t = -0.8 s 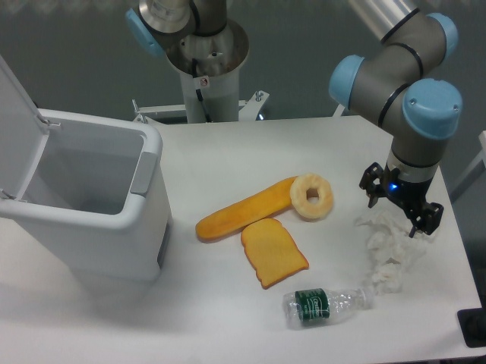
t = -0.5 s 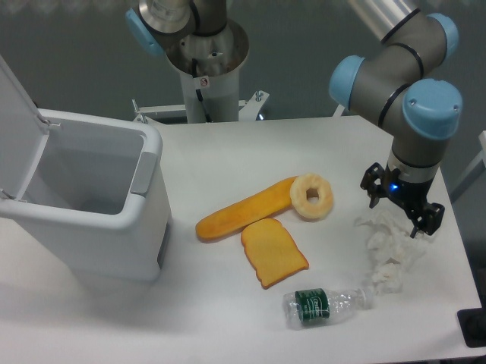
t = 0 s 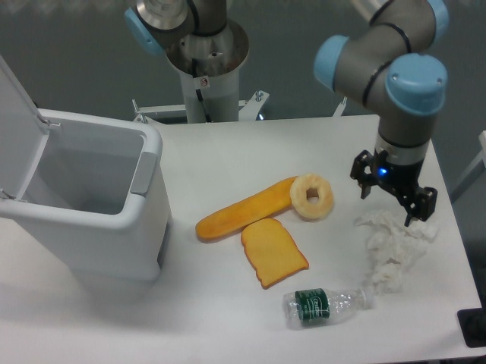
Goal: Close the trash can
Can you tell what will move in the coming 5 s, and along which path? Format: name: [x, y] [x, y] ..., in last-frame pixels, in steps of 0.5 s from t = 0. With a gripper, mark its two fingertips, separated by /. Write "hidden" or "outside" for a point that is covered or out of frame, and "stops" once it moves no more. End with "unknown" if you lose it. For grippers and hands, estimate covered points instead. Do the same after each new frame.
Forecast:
gripper: [411, 222]/[371, 196] [383, 201]/[333, 186] [303, 160]/[251, 152] [210, 134]/[158, 125] [134, 113]/[86, 99] [97, 99]/[51, 79] [68, 93]/[22, 70] [46, 86]/outside [39, 92]/outside [42, 87]/outside [67, 90]/[13, 70]

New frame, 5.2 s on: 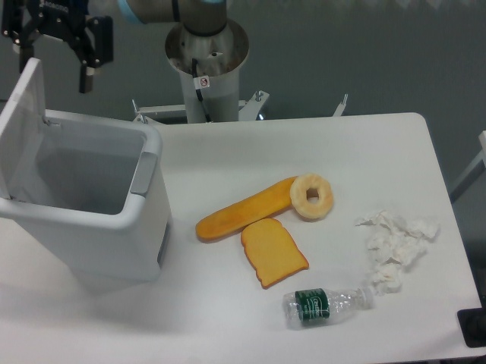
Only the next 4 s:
white trash can lid: [21, 128] [42, 142] [59, 153] [66, 159] [71, 163] stops
gripper: [81, 90]/[25, 72] [117, 115]/[59, 100] [152, 136]/[95, 124] [167, 164]/[111, 153] [182, 178]/[127, 169] [185, 183]/[130, 174] [185, 176]/[127, 168] [299, 181]/[243, 174] [386, 199]/[338, 183]

